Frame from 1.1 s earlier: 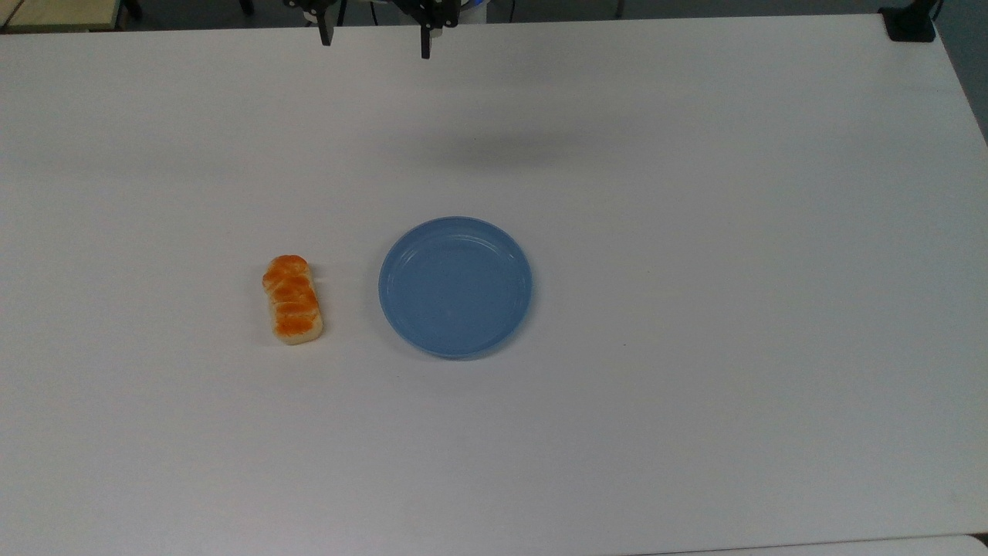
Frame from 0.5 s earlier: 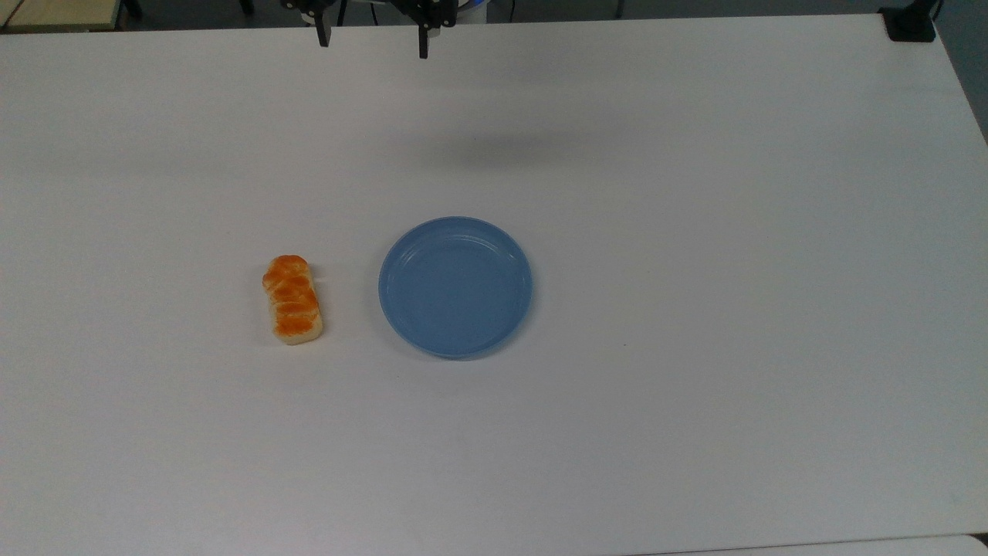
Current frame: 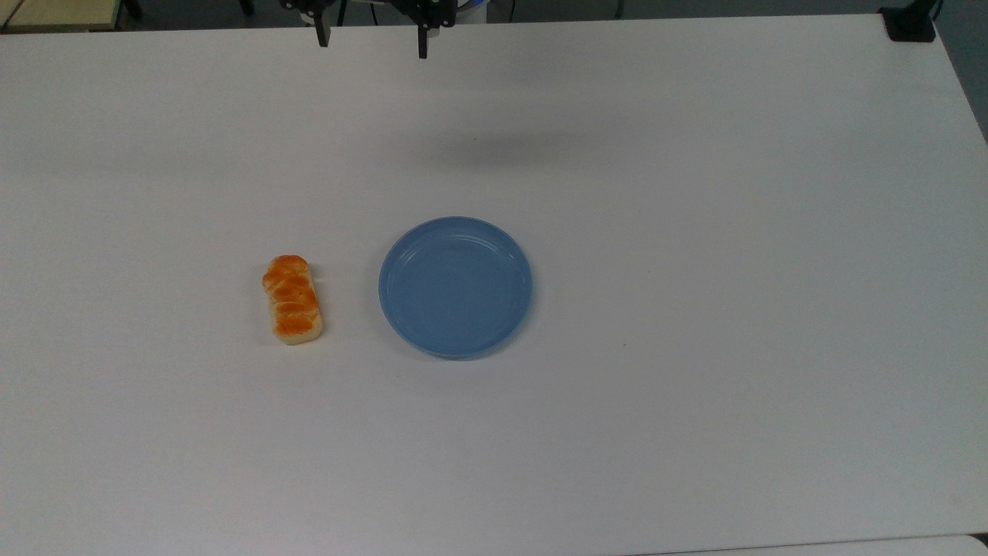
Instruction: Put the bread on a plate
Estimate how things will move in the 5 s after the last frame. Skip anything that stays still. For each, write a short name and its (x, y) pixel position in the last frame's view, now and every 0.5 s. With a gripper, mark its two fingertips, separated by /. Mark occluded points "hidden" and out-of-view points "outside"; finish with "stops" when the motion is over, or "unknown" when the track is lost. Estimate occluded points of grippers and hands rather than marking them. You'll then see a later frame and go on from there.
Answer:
golden bread roll: (293, 300) (293, 300) (293, 300) (293, 300) (293, 300) (293, 300) (291, 300) (378, 284) (463, 281) stops
gripper: (330, 41)/(418, 51) (308, 42)/(396, 52) (268, 110)/(351, 125) (247, 218)/(324, 227) (251, 279)/(323, 279) (258, 307)/(321, 307) (274, 314)/(313, 317) (364, 294)/(405, 293) (441, 293)/(486, 291) (419, 261)/(492, 260) (359, 87)/(444, 91)

